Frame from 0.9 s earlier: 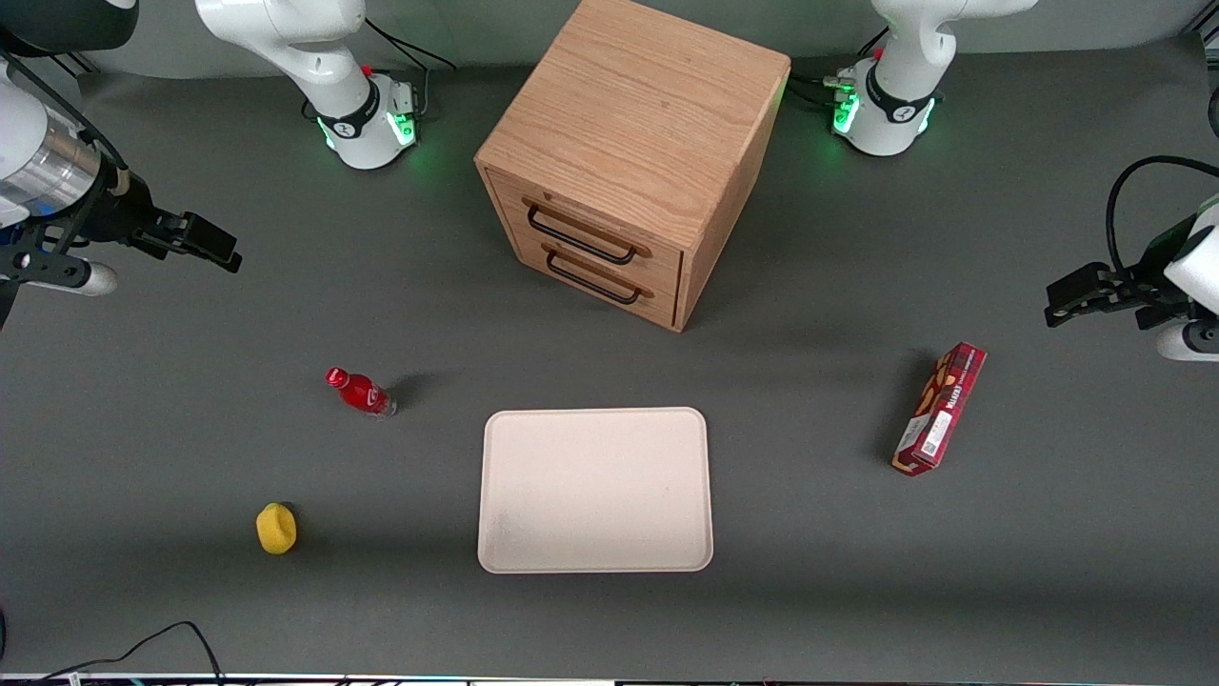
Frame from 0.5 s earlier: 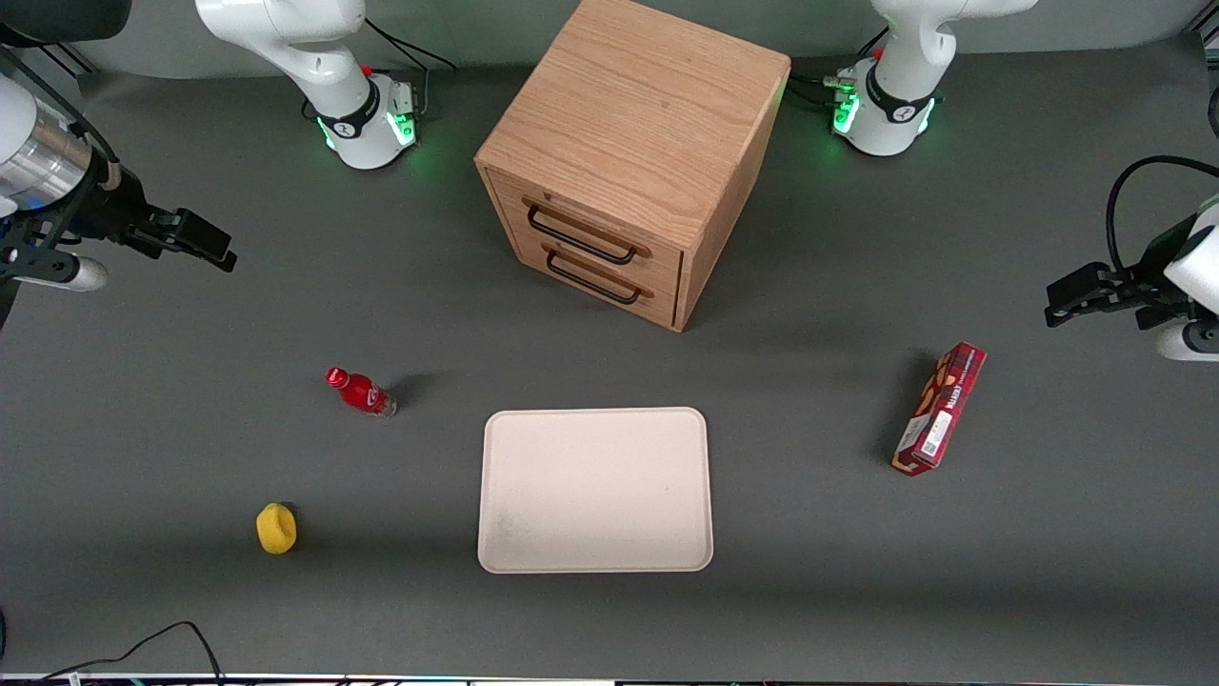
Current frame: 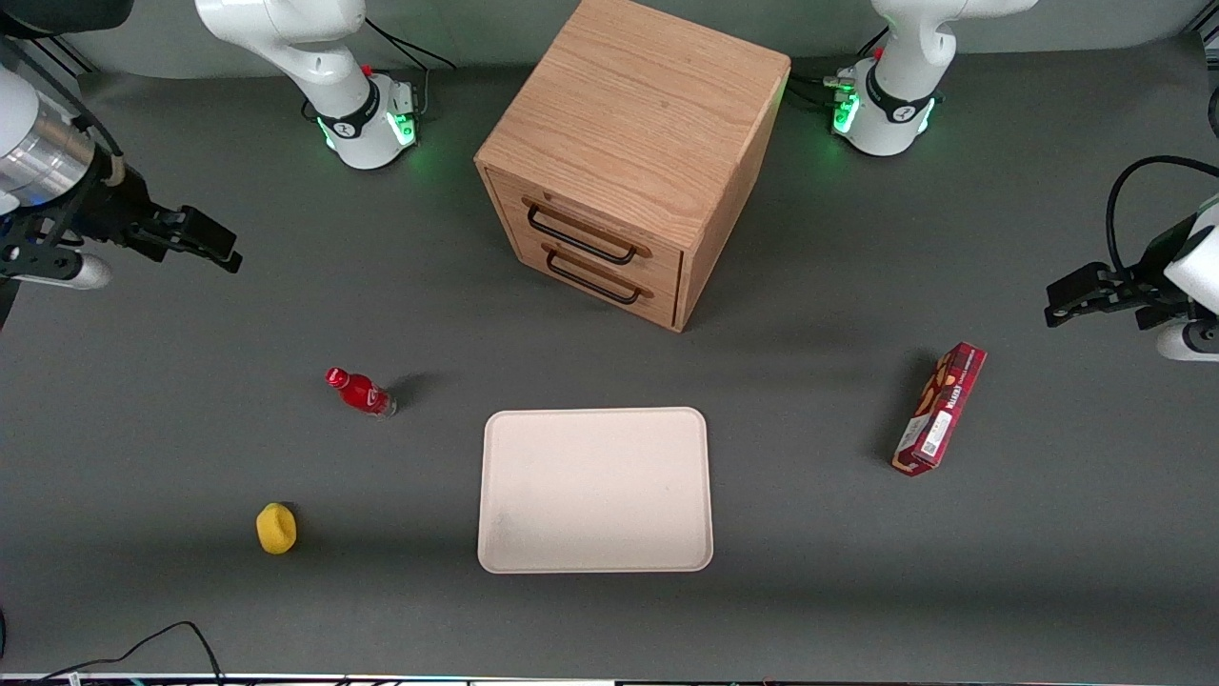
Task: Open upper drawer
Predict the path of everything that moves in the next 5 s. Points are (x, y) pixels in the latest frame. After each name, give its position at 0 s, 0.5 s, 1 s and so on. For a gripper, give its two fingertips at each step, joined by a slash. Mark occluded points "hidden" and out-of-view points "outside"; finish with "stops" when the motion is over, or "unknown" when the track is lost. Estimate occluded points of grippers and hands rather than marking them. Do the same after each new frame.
upper wooden drawer with black handle: (625, 166) (625, 166) (625, 166) (625, 166) (625, 166) (622, 171) (613, 187) (601, 210) (582, 244) (562, 277) (551, 298)
gripper: (170, 256)/(239, 265) (320, 221)/(394, 208) (462, 211)/(519, 167) (522, 275)/(553, 219) (557, 275)/(585, 221) (557, 285)/(585, 233) (559, 295)/(586, 244) (531, 351)/(563, 303) (514, 383)/(547, 338) (493, 414)/(525, 368) (464, 436)/(496, 387)

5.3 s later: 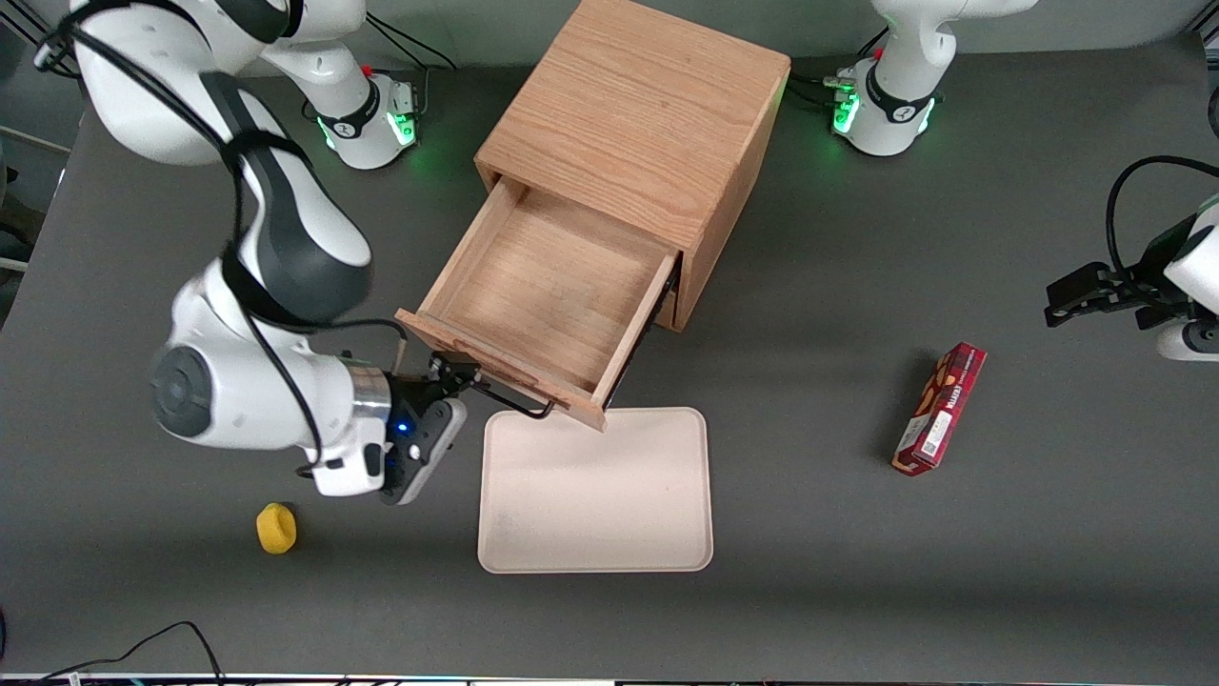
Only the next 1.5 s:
gripper: (451, 441)/(486, 386) (391, 369)/(448, 327) (230, 299)/(299, 294) (208, 240)/(274, 243)

